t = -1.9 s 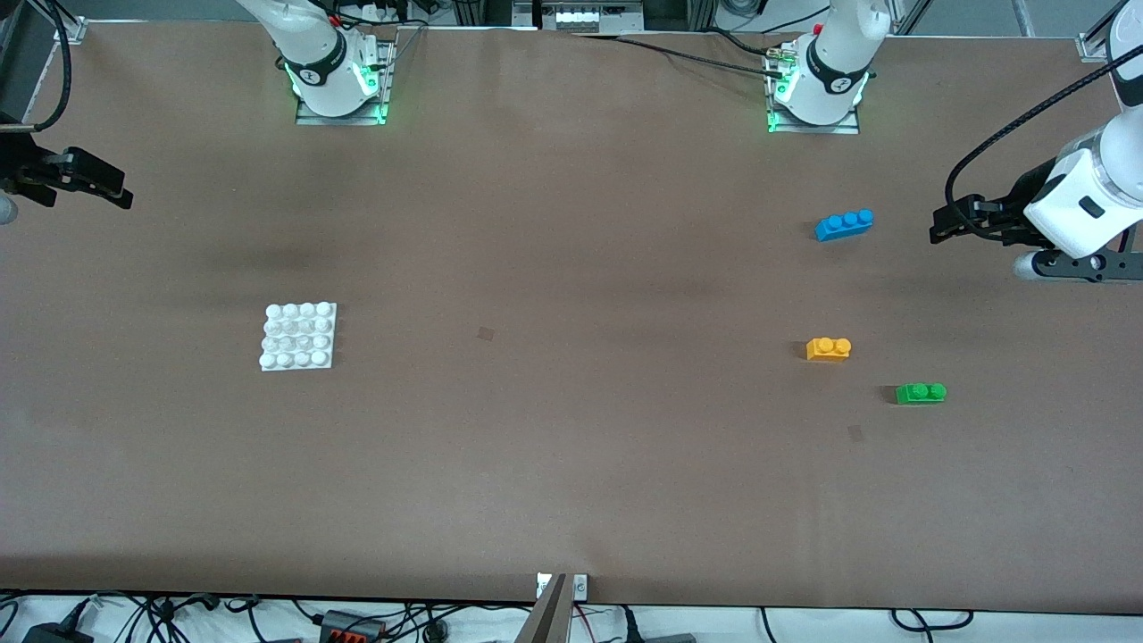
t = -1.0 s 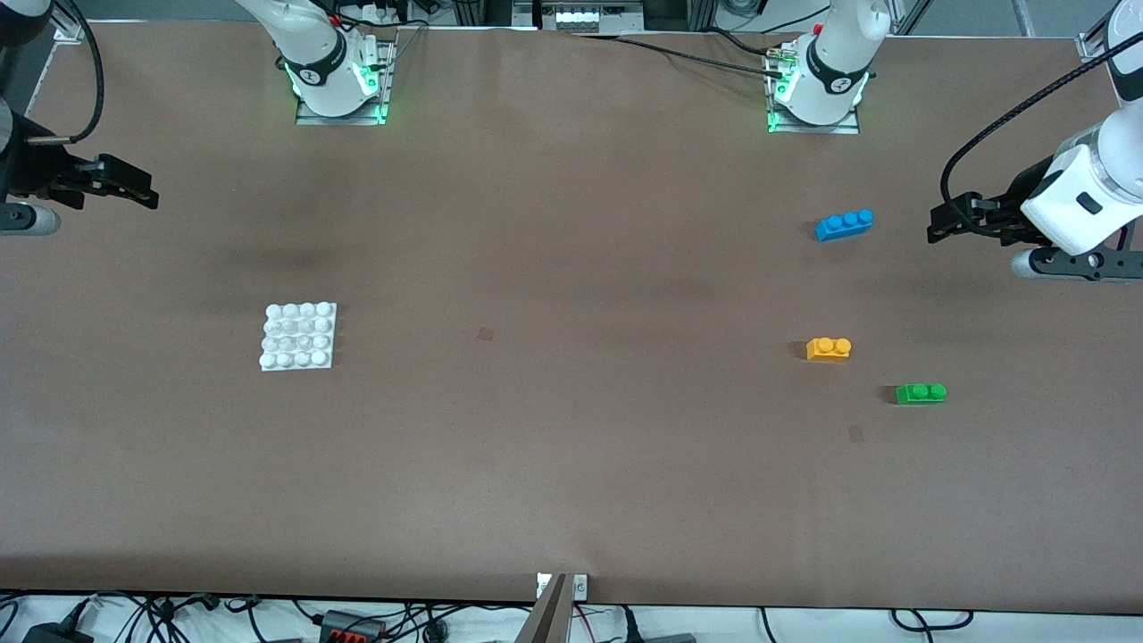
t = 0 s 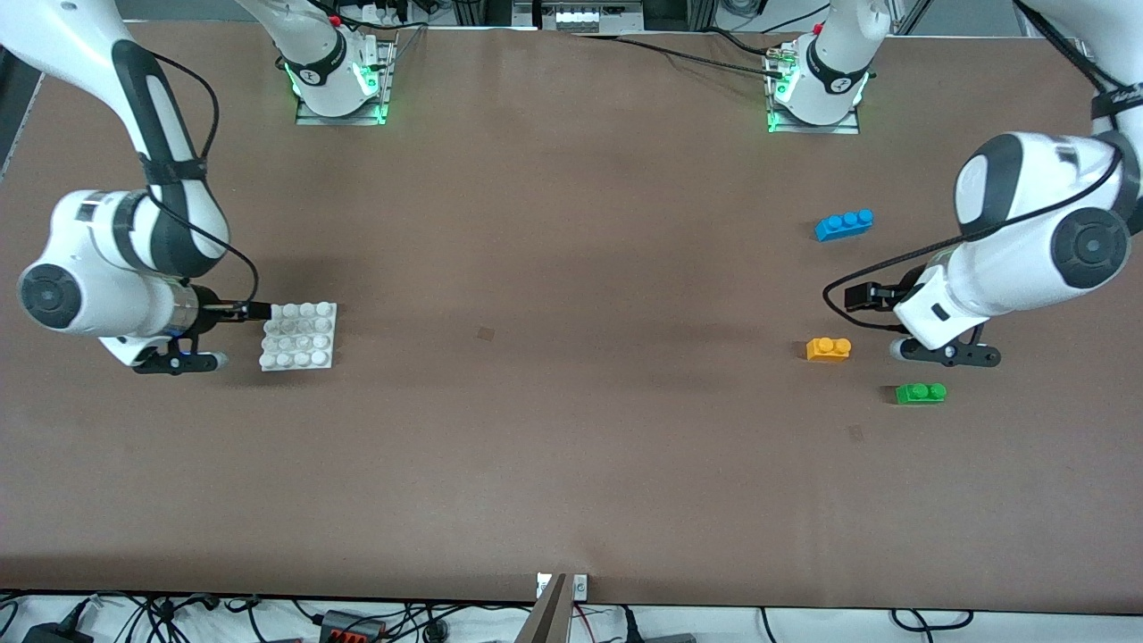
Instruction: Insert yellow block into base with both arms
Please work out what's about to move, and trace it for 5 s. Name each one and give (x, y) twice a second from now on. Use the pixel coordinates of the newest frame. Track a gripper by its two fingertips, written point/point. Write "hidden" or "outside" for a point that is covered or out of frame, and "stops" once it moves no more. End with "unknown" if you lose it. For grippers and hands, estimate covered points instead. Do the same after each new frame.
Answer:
white studded base: (298, 336) (298, 336) (298, 336) (322, 335) (376, 332) (463, 328) (529, 319) (588, 311) stops
robot's left gripper: (848, 307)/(904, 312) (827, 324)/(877, 327) (816, 340)/(863, 340) (812, 342)/(859, 343) (808, 343)/(853, 343) (805, 343)/(851, 343) (804, 342)/(845, 343) (807, 347)/(839, 348) (788, 332)/(822, 334) (712, 308)/(748, 311) (638, 283)/(673, 286)
robot's right gripper: (218, 316)/(267, 315) (249, 329)/(294, 327) (262, 332)/(294, 331) (269, 333)/(298, 331) (335, 331)/(364, 327) (436, 326)/(465, 325) (507, 320)/(536, 318) (554, 305)/(583, 303) (550, 313)/(583, 312) (441, 318)/(494, 322) (240, 287)/(300, 285)

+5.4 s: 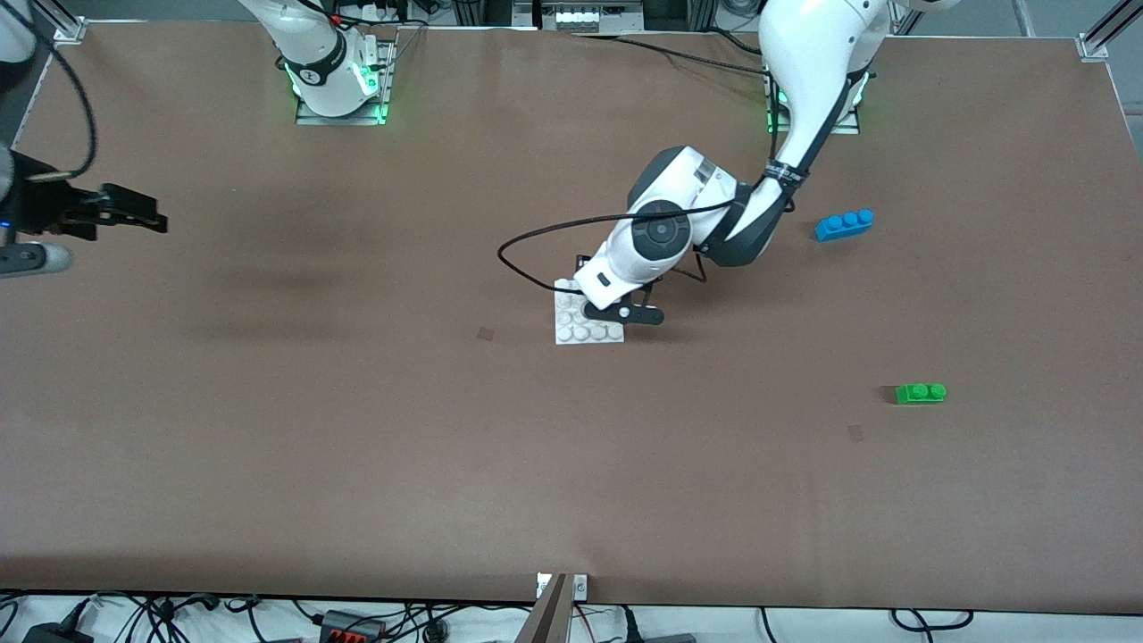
robot's left gripper: (592, 276)/(626, 279) (572, 287)/(606, 290) (572, 289)/(605, 292) (578, 293)/(610, 295) (576, 291)/(608, 292) (574, 289)/(606, 290) (574, 289)/(606, 290) (577, 290)/(609, 291) (586, 298)/(634, 298) (660, 313)/(712, 310) (844, 322)/(902, 323)
robot's right gripper: (101, 234)/(165, 227) (51, 223)/(123, 217) (33, 199)/(106, 196) (37, 202)/(111, 198) stops

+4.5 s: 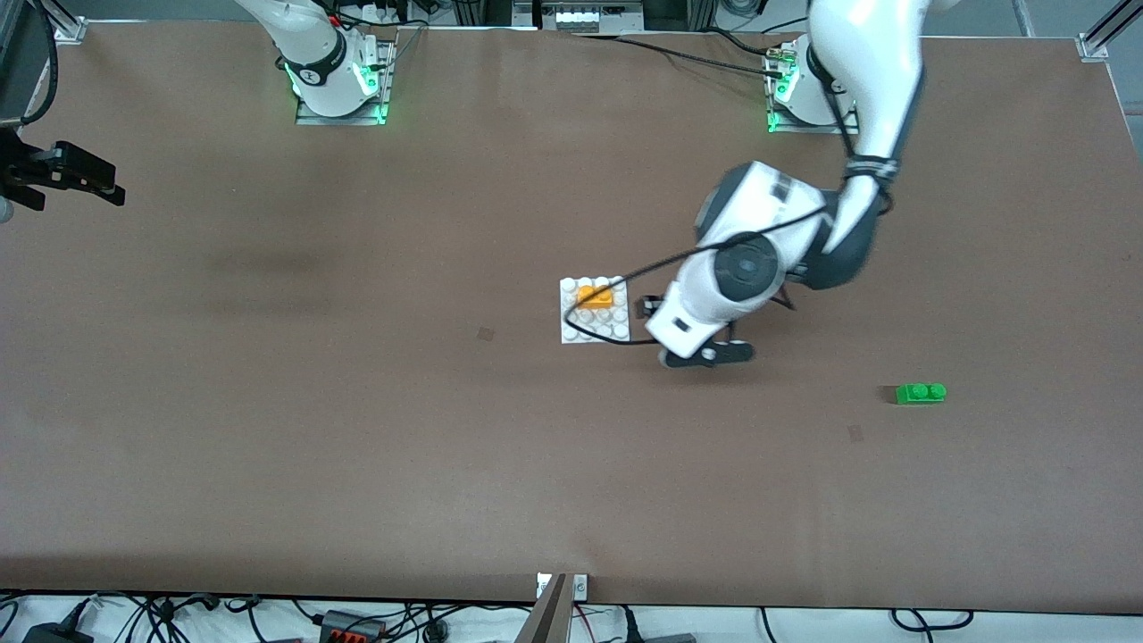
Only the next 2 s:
robot's left gripper: (655, 313)/(707, 309) (840, 323)/(898, 324) (941, 270)/(1009, 274) (963, 259)/(1032, 258) (969, 252)/(1037, 246)

